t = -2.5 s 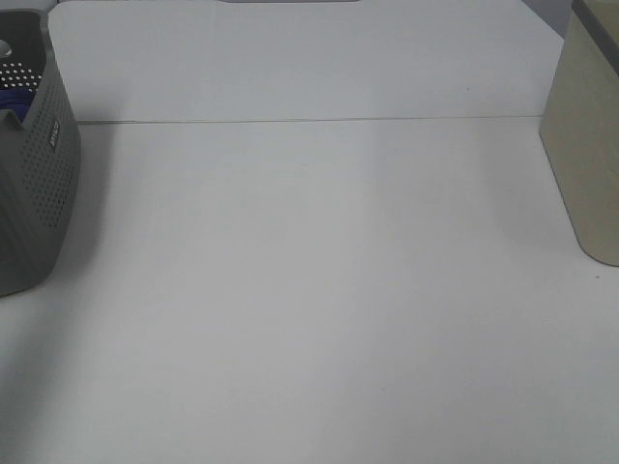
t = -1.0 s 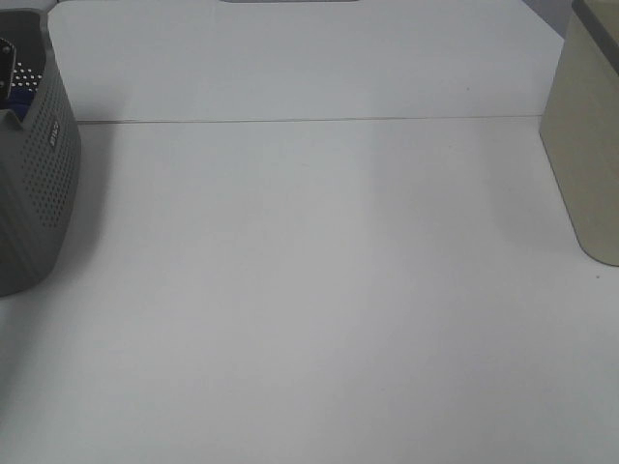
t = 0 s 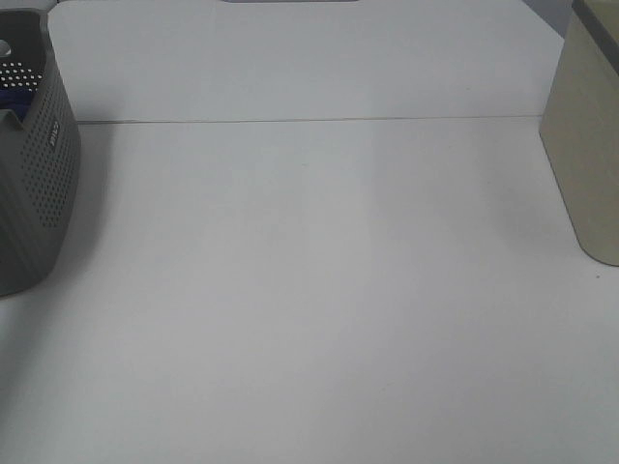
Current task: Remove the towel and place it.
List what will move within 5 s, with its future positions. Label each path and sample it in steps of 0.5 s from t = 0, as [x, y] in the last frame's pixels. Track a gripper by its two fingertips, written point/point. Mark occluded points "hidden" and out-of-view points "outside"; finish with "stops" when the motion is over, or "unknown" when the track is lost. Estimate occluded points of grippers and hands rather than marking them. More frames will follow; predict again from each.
blue towel: [14, 104] [6, 97] [10, 66] [53, 56] [143, 61] [160, 68] [161, 68] [162, 68] [162, 69] [164, 72] [175, 76]
right gripper: outside outside outside outside outside [474, 115]/[526, 88] [355, 90]/[384, 77] [264, 74]/[279, 70] [243, 93]/[259, 88] [235, 109]/[248, 103] [266, 115]/[270, 109]

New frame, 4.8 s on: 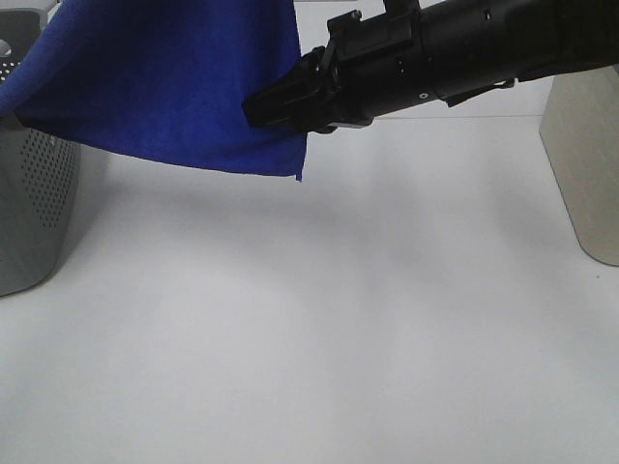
blue towel: [166, 77] [188, 74] [193, 41] [204, 34] [298, 72] [298, 71] [298, 69] [298, 67] [302, 63] [308, 56] [303, 53]
right gripper: [246, 113]/[251, 107] [296, 117]/[300, 111] outside outside outside outside outside outside outside outside outside

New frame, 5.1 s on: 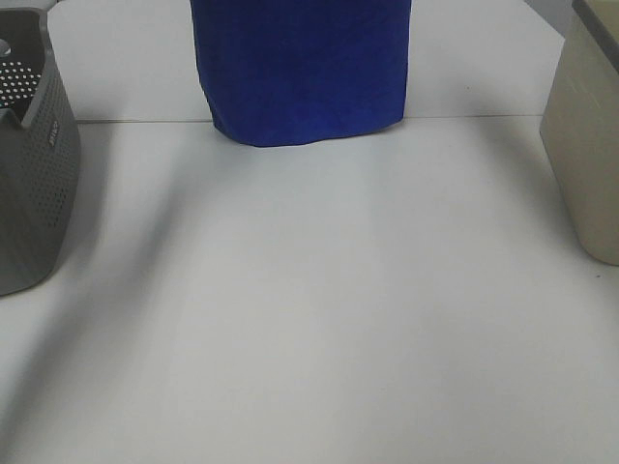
blue towel: [302, 52] [296, 57] [311, 66] [316, 66] [308, 68] [283, 86] [288, 108] [295, 188] [305, 298] [323, 331] [322, 339]
left gripper: outside outside outside outside outside outside outside [41, 166]/[48, 155] [45, 371]/[54, 362] outside outside
right gripper: outside outside outside outside outside outside outside [538, 135]/[545, 147] [540, 343]/[549, 356] outside outside

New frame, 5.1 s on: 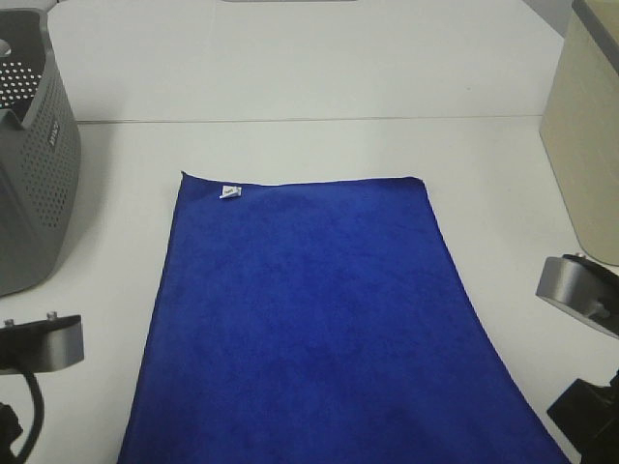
left gripper: outside outside outside outside outside [85, 328]/[163, 341] [67, 179]/[138, 175] [136, 124]/[197, 119] [140, 160]/[206, 154] [139, 173]/[203, 166] [138, 187]/[201, 178]
right gripper: outside outside outside outside outside [519, 272]/[594, 281] [493, 156]/[560, 167] [469, 69]/[517, 90] [468, 101]/[518, 122] [452, 129]/[508, 148] [436, 157]/[497, 174]

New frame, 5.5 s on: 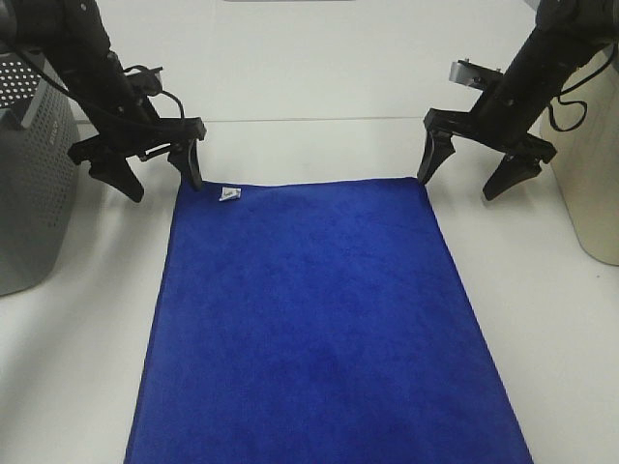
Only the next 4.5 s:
blue towel: [316, 338] [316, 338] [316, 338] [316, 338] [317, 338] [318, 338] [319, 338] [319, 332] [315, 307] [313, 290]
left gripper: [137, 200]/[198, 189] [149, 204]/[205, 189] [156, 205]/[209, 188] [179, 199]/[235, 186] [198, 196]/[253, 186] [209, 197]/[255, 188] [222, 198]/[246, 192] [233, 186]/[239, 183] [235, 121]/[241, 117] [231, 88]/[238, 84]
right gripper: [422, 183]/[487, 198] [413, 188]/[475, 205] [408, 188]/[468, 205] [397, 182]/[451, 200] [384, 183]/[429, 197] [378, 188]/[412, 195] [389, 191]/[407, 195] [399, 183]/[404, 185] [404, 132]/[410, 134] [402, 96]/[408, 99]

